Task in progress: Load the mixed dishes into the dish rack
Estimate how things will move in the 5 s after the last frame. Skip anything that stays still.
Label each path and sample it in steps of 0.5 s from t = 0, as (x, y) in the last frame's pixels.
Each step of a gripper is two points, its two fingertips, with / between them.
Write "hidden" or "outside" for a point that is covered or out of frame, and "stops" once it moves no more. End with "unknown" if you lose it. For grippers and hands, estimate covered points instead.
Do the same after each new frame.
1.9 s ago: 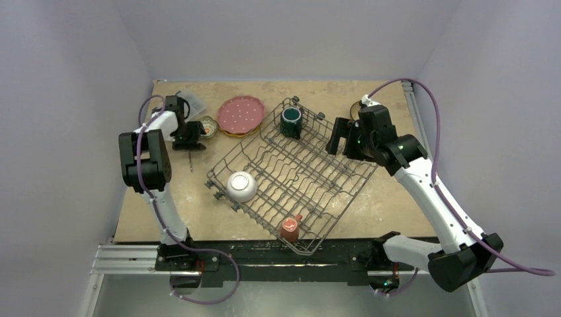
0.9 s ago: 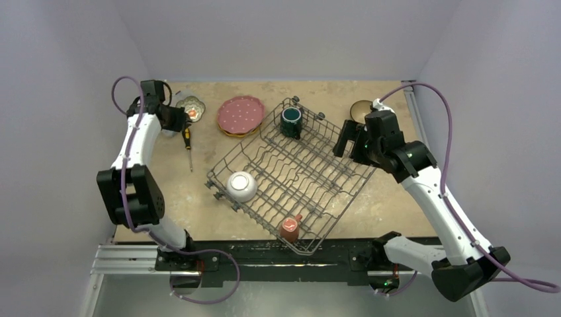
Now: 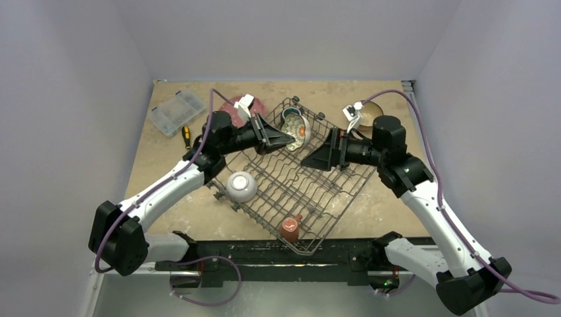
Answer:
small white floral dish: (296, 131) (301, 143) (308, 152) (310, 153) (301, 162) (282, 175) (277, 184) (272, 191) (271, 194) (270, 196) (267, 201)
robot's left gripper: (293, 139)/(293, 139) (303, 147)/(304, 147) (306, 162)/(306, 162) (308, 160)/(308, 159) (274, 172)/(291, 161) (223, 171)/(244, 159) (208, 169)/(231, 157) stops
robot's right gripper: (302, 162)/(312, 161) (311, 145)/(321, 145) (312, 153)/(319, 153) (316, 155)/(320, 155) (308, 159)/(313, 160) (277, 173)/(285, 172) (270, 189)/(278, 184) (266, 194)/(274, 188) (265, 197)/(273, 191) (264, 199)/(271, 193) (258, 205)/(273, 191)

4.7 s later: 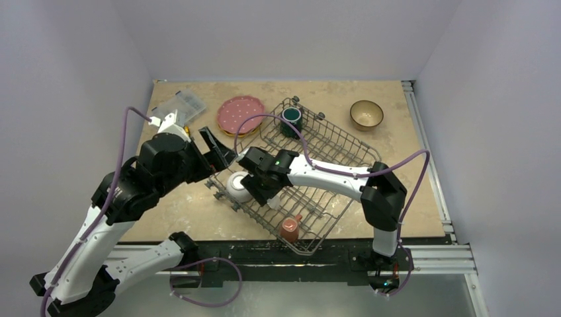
small white floral dish: (269, 197) (266, 204) (264, 205) (262, 206) (260, 207) (261, 205) (261, 204) (262, 205) stops
robot's left gripper: (212, 165)/(236, 154) (209, 167)/(232, 157) (208, 170)/(231, 159) (209, 176)/(231, 165) (212, 176)/(235, 165) (213, 175)/(237, 164) (212, 175)/(235, 164) (212, 176)/(235, 165) (212, 176)/(234, 166) (216, 175)/(239, 165) (217, 175)/(240, 164)
robot's right gripper: (261, 202)/(273, 192) (256, 207)/(271, 193) (247, 203)/(264, 190) (258, 203)/(276, 193) (254, 205)/(275, 196) (248, 205)/(271, 202) (249, 204)/(270, 202) (252, 195)/(268, 191) (256, 201)/(269, 195) (261, 185)/(283, 187) (263, 195)/(286, 203)

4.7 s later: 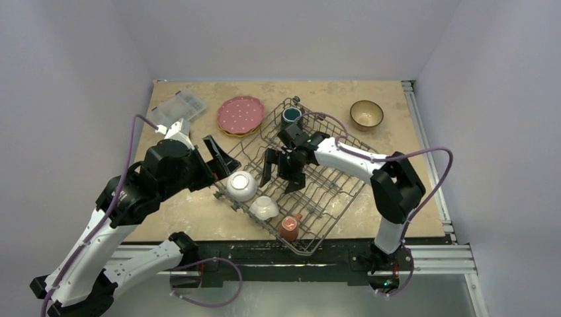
brown bowl: (366, 115) (366, 115) (366, 115) (366, 115) (366, 115) (366, 115) (366, 115) (366, 115) (366, 115) (366, 112) (365, 102)
robot's left gripper: (217, 175)/(240, 164) (217, 175)/(240, 164) (215, 176)/(237, 165) (213, 178)/(235, 167) (213, 178)/(236, 167) (227, 175)/(251, 168) (231, 143)/(257, 149) (218, 137)/(244, 147) (222, 122)/(249, 129) (224, 122)/(251, 129) (221, 139)/(247, 145)
robot's right gripper: (261, 186)/(284, 193) (262, 198)/(284, 207) (257, 205)/(277, 213) (258, 205)/(276, 211) (258, 196)/(281, 195) (278, 152)/(302, 153) (336, 92)/(356, 106) (374, 104)/(388, 121) (371, 118)/(381, 128) (376, 121)/(376, 121) (380, 110)/(380, 110)

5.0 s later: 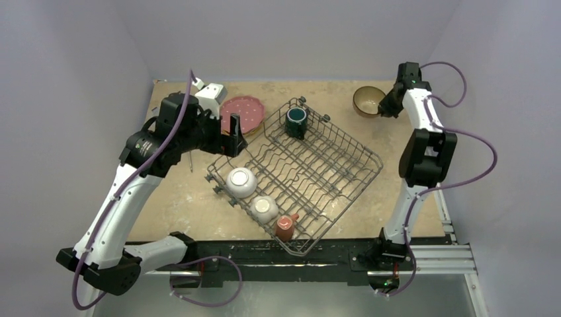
brown bowl: (370, 102) (293, 116) (274, 172) (272, 174) (270, 167) (270, 137) (272, 128) (271, 127) (269, 126) (275, 129) (299, 134)
robot's left gripper: (220, 137)/(246, 144) (226, 150)/(250, 148) (246, 168)/(262, 162) (248, 174)/(257, 172) (255, 173)/(255, 172) (263, 151)/(263, 150) (267, 143)/(267, 142) (266, 142)/(267, 142) (265, 143)/(265, 142) (263, 147)/(268, 139) (255, 152)/(266, 139)
robot's right gripper: (380, 112)/(380, 112) (308, 118)/(309, 118) (290, 167)/(290, 167) (288, 168)/(288, 168) (275, 163)/(289, 158) (277, 136)/(294, 143) (278, 125)/(287, 132) (278, 127)/(288, 134) (276, 130)/(284, 136) (280, 127)/(287, 135) (302, 131)/(313, 140)

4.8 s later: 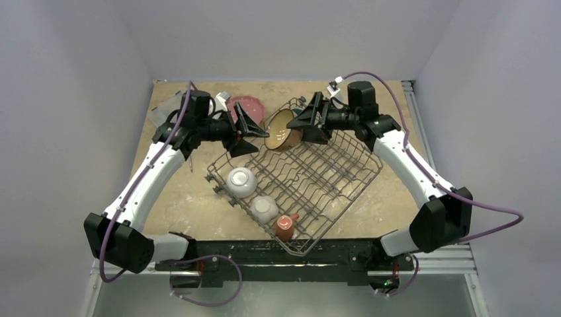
brown bowl: (284, 130) (318, 139) (345, 149) (348, 154) (348, 159) (346, 162) (345, 164) (344, 165) (337, 167) stops
robot's left gripper: (259, 149)/(268, 136) (253, 155)/(264, 143) (255, 151)/(267, 139) (258, 148)/(269, 136) (259, 147)/(270, 134) (259, 146)/(271, 134) (260, 145)/(271, 133) (260, 145)/(271, 133) (257, 145)/(268, 133) (266, 163)/(279, 152) (239, 179)/(255, 167)
robot's right gripper: (289, 127)/(297, 137) (316, 138)/(331, 145) (335, 144)/(353, 147) (338, 149)/(357, 149) (334, 158)/(352, 153) (336, 161)/(353, 154) (334, 165)/(350, 156) (327, 167)/(346, 157) (314, 166)/(336, 157) (299, 161)/(321, 155) (305, 172)/(325, 167)

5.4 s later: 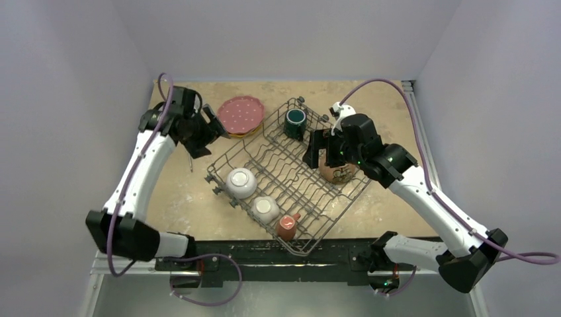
robot's left gripper: (212, 152)/(229, 138) (217, 129)/(228, 118) (221, 125)/(230, 116) (218, 126)/(227, 118) (221, 124)/(225, 120) (223, 126)/(226, 123) (223, 125)/(223, 125) (218, 128)/(220, 126) (218, 131)/(224, 126) stops
robot's right gripper: (304, 158)/(327, 155) (310, 146)/(336, 144) (319, 136)/(344, 135) (327, 134)/(353, 131) stops

